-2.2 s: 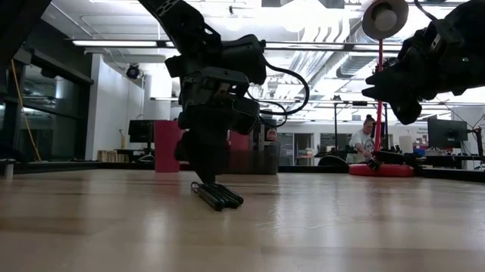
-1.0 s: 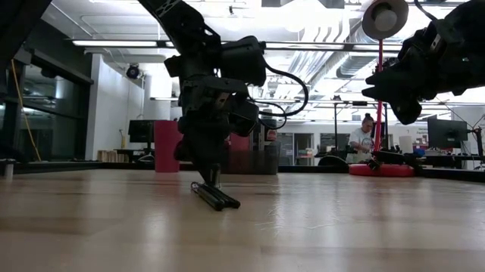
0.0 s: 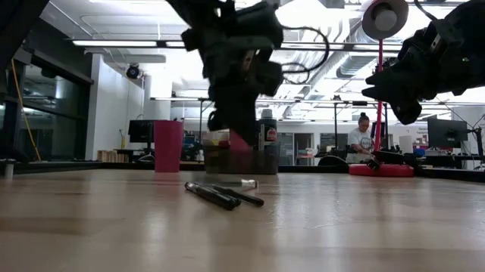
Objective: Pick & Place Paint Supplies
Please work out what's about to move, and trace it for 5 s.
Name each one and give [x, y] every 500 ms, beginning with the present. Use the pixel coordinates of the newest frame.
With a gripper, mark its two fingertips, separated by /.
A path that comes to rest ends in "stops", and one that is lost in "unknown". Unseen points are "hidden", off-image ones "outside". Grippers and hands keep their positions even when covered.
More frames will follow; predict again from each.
black paintbrush with silver ferrule: [232, 183] [263, 187] [279, 189] [281, 189] [281, 189] [282, 189] [283, 189] [282, 186] [278, 185] [276, 185] [286, 163]
slim black paintbrush: [235, 194] [260, 193] [278, 193] [274, 193] [268, 193] [276, 192] [283, 192] [242, 194] [230, 195] [234, 194] [229, 195]
robot's left gripper: [254, 145]/[254, 145] [246, 144]/[247, 143] [235, 152]/[255, 148] [253, 158]/[247, 152] [259, 160]/[237, 163] [275, 162]/[250, 169] [281, 171]/[256, 180] [275, 176]/[249, 184] [260, 181]/[239, 186] [240, 189]/[239, 189] [243, 175]/[243, 175]

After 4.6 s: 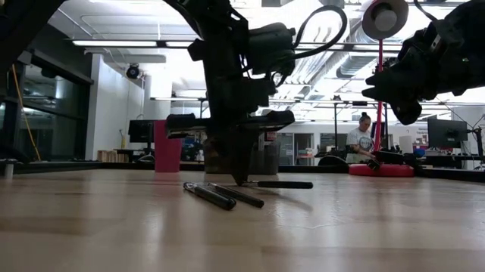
black paintbrush with silver ferrule: [277, 184] [288, 157] [254, 133] [216, 106] [196, 84] [170, 90] [157, 110] [162, 111] [165, 118] [168, 144] [168, 144]
robot's left gripper: [238, 192]/[238, 192] [247, 164]/[247, 164] [215, 121]/[215, 121] [201, 95]/[201, 95] [181, 63]/[181, 63] [162, 68]/[162, 68] [145, 87]/[145, 87] [154, 87]/[154, 87] [160, 88]/[157, 88] [169, 81]/[157, 83] [181, 103]/[181, 103]

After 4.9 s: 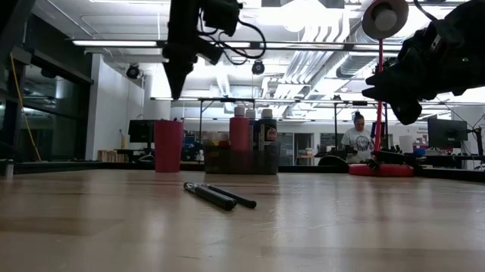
thick black paintbrush: [209, 196] [209, 196] [209, 196] [209, 196] [209, 196] [209, 196] [209, 196] [209, 196] [196, 197] [173, 198] [156, 199]
thin black paintbrush: [215, 193] [215, 193] [215, 193] [215, 193] [215, 193] [215, 193] [215, 193] [221, 193] [206, 194] [185, 195] [170, 195]
slim black paintbrush: [229, 195] [229, 195] [229, 195] [229, 195] [229, 195] [229, 195] [230, 194] [234, 193] [230, 194] [220, 194] [210, 194]
robot's left gripper: [176, 98]/[174, 99] [182, 119]/[187, 118] [193, 138]/[213, 134] [213, 155]/[237, 149] [195, 158]/[219, 154] [174, 159]/[201, 156] [179, 187]/[206, 184] [173, 194]/[200, 192] [178, 195]/[184, 195] [174, 195]/[177, 195] [165, 194]/[167, 194]

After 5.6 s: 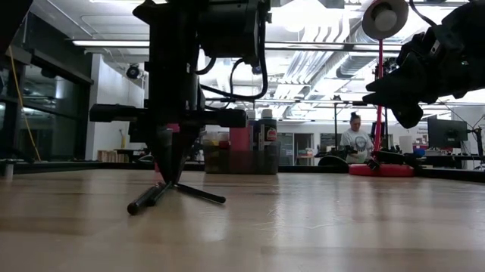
thick black paintbrush: [145, 198] [146, 198] [146, 198] [147, 198] [147, 198] [151, 199] [151, 199] [58, 194] [25, 190] [10, 189] [7, 189]
thin black paintbrush: [160, 194] [162, 194] [165, 193] [168, 194] [171, 194] [179, 194] [179, 194] [121, 192] [149, 168] [177, 91] [164, 80]
slim black paintbrush: [199, 193] [198, 193] [198, 193] [198, 193] [199, 193] [208, 196] [209, 196] [209, 196] [213, 198] [232, 201] [251, 208]
robot's left gripper: [161, 191]/[164, 192] [151, 189]/[170, 192] [138, 188]/[160, 192] [125, 186]/[146, 192] [131, 192]/[154, 196] [136, 197]/[161, 201] [148, 199]/[158, 200] [155, 199]/[155, 199] [203, 152]/[203, 152] [194, 52]/[194, 52] [172, 49]/[172, 49]

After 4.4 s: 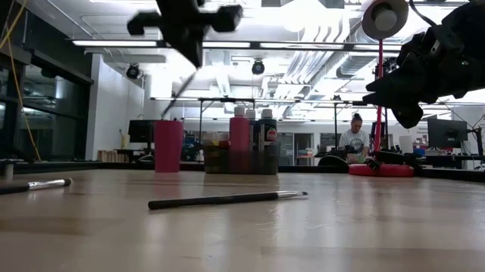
thin black paintbrush: [180, 93] [166, 82] [163, 82] [169, 104] [171, 120] [167, 141] [166, 145] stops
slim black paintbrush: [228, 199] [248, 207] [262, 212] [263, 212] [255, 209] [242, 204] [228, 199] [214, 195] [200, 192] [186, 189] [173, 186]
robot's left gripper: [200, 68]/[200, 68] [175, 47]/[175, 47] [169, 58]/[169, 58] [173, 78]/[173, 78] [174, 97]/[174, 97] [170, 98]/[177, 100] [152, 86]/[164, 92] [112, 97]/[129, 104] [74, 132]/[98, 138] [54, 166]/[80, 172] [38, 186]/[64, 191]

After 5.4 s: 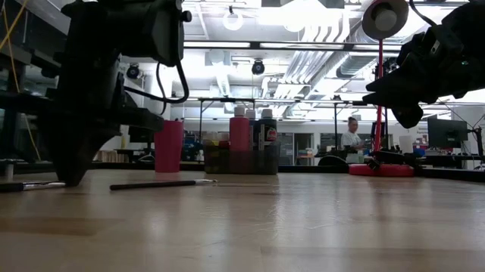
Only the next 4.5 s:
thick black paintbrush: [8, 187] [32, 171] [128, 108] [159, 93] [175, 94] [179, 110] [176, 130] [171, 144] stops
slim black paintbrush: [164, 184] [154, 182] [146, 181] stops
robot's left gripper: [50, 191]/[55, 193] [76, 180]/[76, 180] [170, 83]/[170, 83] [173, 72]/[173, 72] [194, 76]/[194, 76] [194, 93]/[194, 93] [192, 99]/[193, 99] [178, 97]/[185, 98] [185, 117]/[190, 116] [200, 125]/[202, 121]

